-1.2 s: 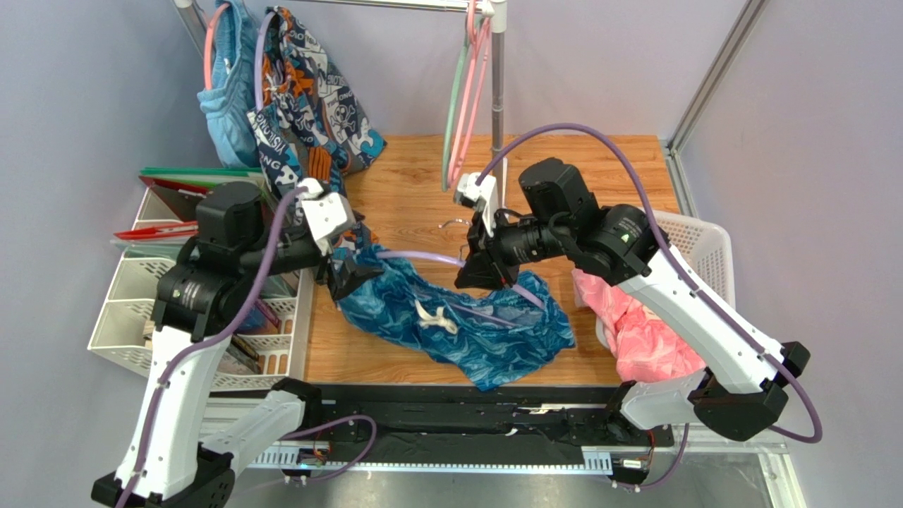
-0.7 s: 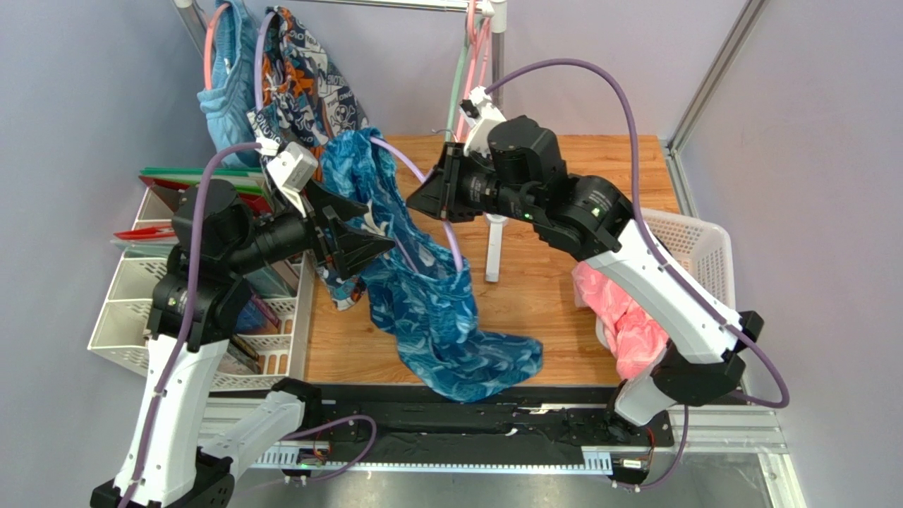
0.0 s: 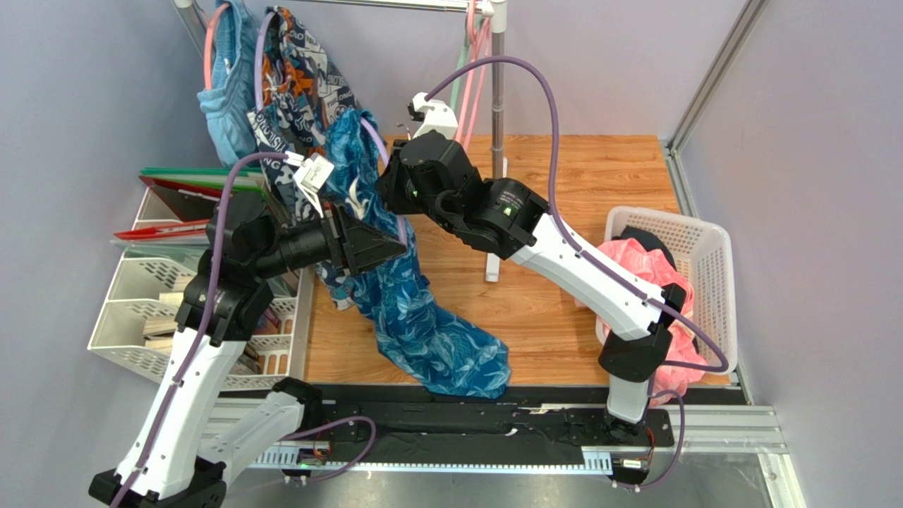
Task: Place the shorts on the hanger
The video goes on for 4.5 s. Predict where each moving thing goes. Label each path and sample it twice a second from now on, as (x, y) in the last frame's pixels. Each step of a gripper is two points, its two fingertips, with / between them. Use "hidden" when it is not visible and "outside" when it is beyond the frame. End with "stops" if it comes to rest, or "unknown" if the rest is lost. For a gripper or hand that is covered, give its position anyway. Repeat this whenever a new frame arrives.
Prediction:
blue leaf-print shorts: (406, 282) (412, 279) (413, 267) (397, 217) (376, 174) (366, 165) (359, 165) (354, 168) stops
lilac plastic hanger: (384, 181) (380, 169) (385, 148) (374, 92) (349, 49) (325, 41) (304, 44) (300, 53) stops
robot's left gripper: (400, 239)/(407, 245) (406, 236)/(411, 238) (410, 232)/(410, 232) (391, 150)/(391, 150) (361, 81)/(361, 81) (348, 78)/(348, 78) (325, 72)/(324, 65) (297, 90)/(300, 69) (251, 111)/(293, 118) (289, 245)/(326, 267)
robot's right gripper: (378, 183)/(383, 183) (374, 179)/(379, 179) (355, 161)/(400, 160) (409, 116)/(464, 116) (423, 124)/(477, 118) (422, 131)/(475, 125) (431, 134)/(483, 128) (482, 127)/(537, 122) (571, 153)/(628, 150) (599, 259)/(651, 237)

